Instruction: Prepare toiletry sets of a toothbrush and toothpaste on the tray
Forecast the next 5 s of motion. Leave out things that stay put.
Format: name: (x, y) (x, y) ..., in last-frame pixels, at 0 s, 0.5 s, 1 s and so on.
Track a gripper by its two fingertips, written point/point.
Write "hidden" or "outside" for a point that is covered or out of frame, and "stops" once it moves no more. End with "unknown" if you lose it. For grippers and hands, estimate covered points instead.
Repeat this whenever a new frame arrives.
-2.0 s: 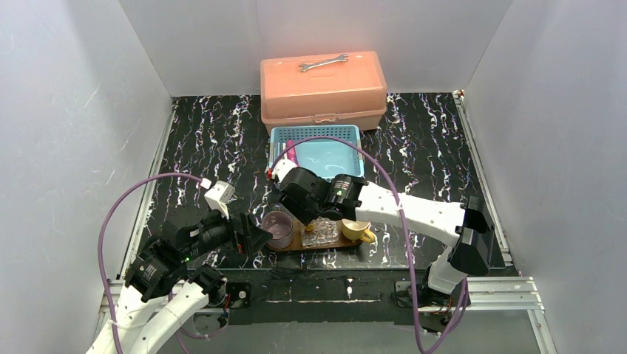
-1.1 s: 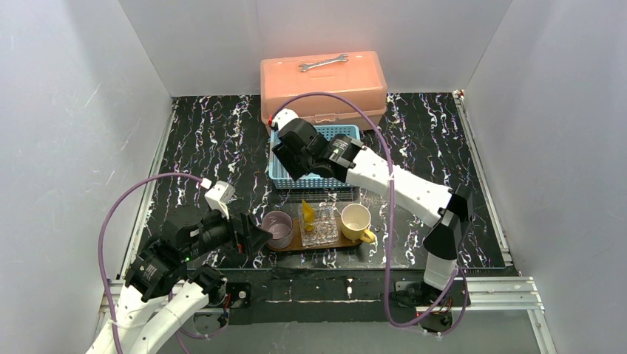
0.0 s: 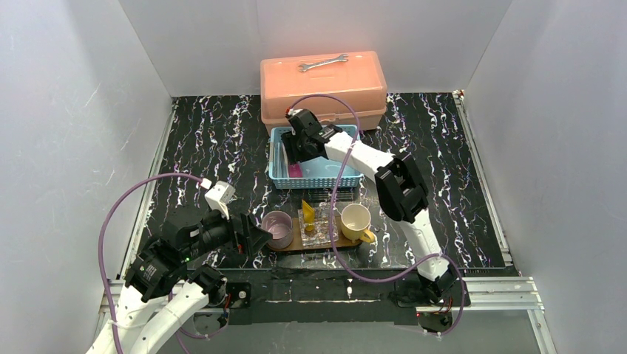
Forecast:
pink toothpaste tube: (293, 159) (293, 159) (294, 159) (297, 157) (302, 146) (309, 136) (312, 177) (320, 214) (314, 230) (309, 245) (307, 245)
left gripper: (272, 235)/(263, 244) (272, 235)/(263, 244) (272, 236)/(263, 244) (272, 236)/(263, 244) (273, 235)/(263, 244) (275, 235)/(265, 244) (282, 233)/(272, 242) (290, 232)/(282, 239) (293, 238)/(287, 244) (296, 244)/(291, 247) (296, 245)/(292, 248)
right gripper: (289, 163)/(301, 161) (290, 161)/(298, 161) (292, 160)/(297, 159) (294, 157)/(300, 156) (300, 148)/(305, 146) (306, 138)/(312, 135) (308, 178)/(314, 175) (316, 215)/(321, 211) (311, 231)/(315, 227) (306, 246)/(310, 242) (306, 246)/(310, 240)

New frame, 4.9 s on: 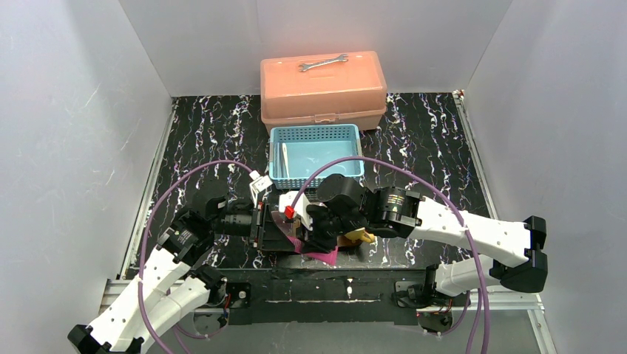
pink toothpaste tube: (308, 245) (300, 245) (291, 238) (282, 229) (279, 222) (279, 217) (281, 216) (284, 217) (290, 218) (311, 208) (334, 199)
left gripper: (297, 245)/(293, 248) (287, 244)/(284, 247) (279, 241)/(276, 245) (269, 234)/(266, 239) (264, 230)/(261, 235) (266, 226)/(263, 232) (269, 224)/(267, 231) (271, 226)/(269, 232) (268, 224)/(272, 233) (261, 224)/(269, 234) (262, 228)/(266, 236)
right gripper: (306, 246)/(310, 242) (305, 243)/(313, 233) (305, 226)/(315, 209) (308, 211)/(317, 203) (308, 210)/(311, 201) (304, 215)/(310, 200) (301, 215)/(307, 203) (299, 215)/(303, 207) (303, 215)/(306, 211) (323, 206)/(326, 201) (342, 197)/(345, 193)

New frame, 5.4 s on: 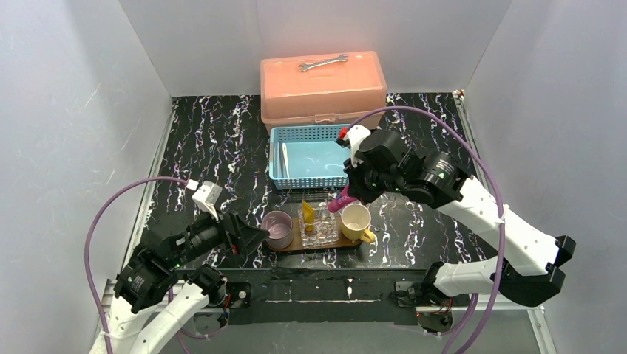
pink toothpaste tube: (345, 198) (337, 201) (329, 204) (325, 204) (323, 208) (324, 214) stops
right gripper: (349, 196)/(353, 192) (339, 199)/(344, 196) (329, 200)/(335, 199) (325, 200)/(331, 199) (322, 203)/(328, 201) (322, 210)/(328, 208) (323, 214)/(329, 212) (322, 215)/(331, 212) (320, 213)/(329, 210) (298, 189)/(308, 185) (285, 167)/(296, 163)

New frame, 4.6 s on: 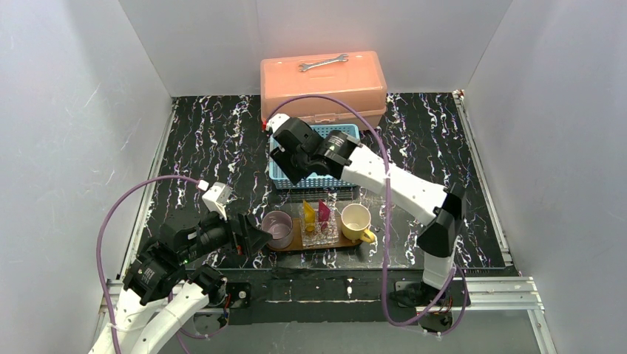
white toothbrush: hidden (285, 160) (285, 160) (285, 160) (285, 160) (287, 160) (290, 158) (294, 156) (298, 149) (299, 138) (298, 135)
right gripper: (293, 184)/(303, 180) (285, 166)/(295, 162) (283, 163)/(293, 160) (282, 165)/(292, 162) (283, 167)/(291, 164) (287, 169)/(293, 167) (292, 168)/(296, 167) (296, 167)/(300, 166) (298, 158)/(302, 156) (301, 149)/(305, 147) (300, 143)/(304, 141)

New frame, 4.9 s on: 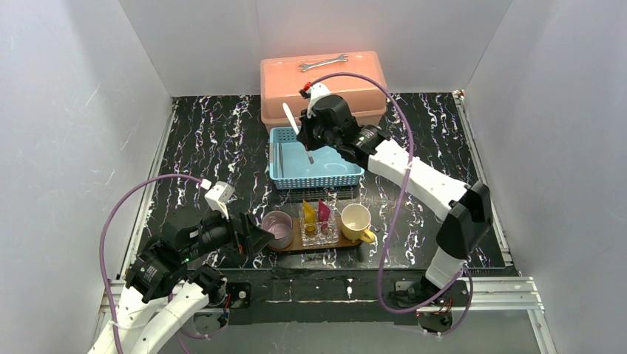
white toothbrush: (298, 133) (305, 150) (317, 180) (317, 206) (310, 223) (306, 231) (304, 232) (302, 232) (294, 232) (283, 227) (272, 220)
left gripper: (274, 235)/(265, 244) (281, 229)/(271, 239) (284, 220)/(271, 233) (290, 217)/(278, 229) (295, 220)/(287, 228) (297, 227)/(292, 232) (295, 231)/(292, 236) (293, 233)/(290, 238) (282, 234)/(280, 239) (268, 236)/(265, 241) (253, 236)/(252, 241)
right gripper: (300, 142)/(304, 140) (305, 157)/(309, 154) (320, 187)/(323, 184) (326, 213)/(329, 209) (325, 228)/(326, 224) (319, 234)/(320, 230) (317, 235)/(318, 231) (316, 237)/(317, 229) (324, 237)/(323, 221) (321, 225)/(316, 212) (313, 203)/(309, 195)

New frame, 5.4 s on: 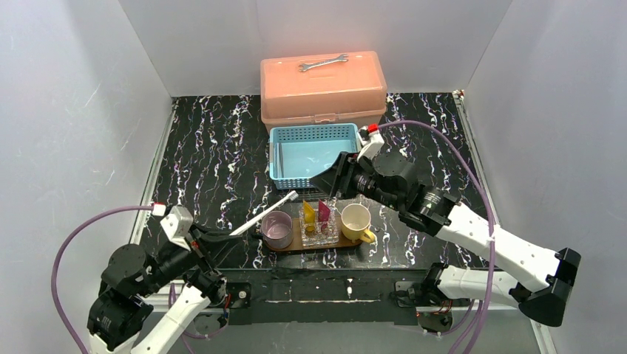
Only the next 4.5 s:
white toothbrush: (263, 214) (263, 213) (264, 215) (265, 215) (266, 215) (270, 217) (274, 220) (297, 216) (325, 211) hidden
left gripper: (240, 233)/(241, 238) (242, 231)/(243, 236) (244, 231)/(245, 235) (246, 230)/(247, 234) (246, 228)/(248, 234) (244, 221)/(253, 243) (242, 214)/(258, 251) (240, 215)/(258, 249) (237, 217)/(258, 244) (246, 228)/(262, 242)
right gripper: (313, 187)/(309, 179) (302, 189)/(298, 181) (292, 194)/(289, 187) (289, 198)/(287, 192) (291, 201)/(289, 198) (294, 202)/(292, 199) (297, 204)/(295, 201) (316, 202)/(314, 199) (338, 200)/(336, 196) (341, 215)/(338, 210)

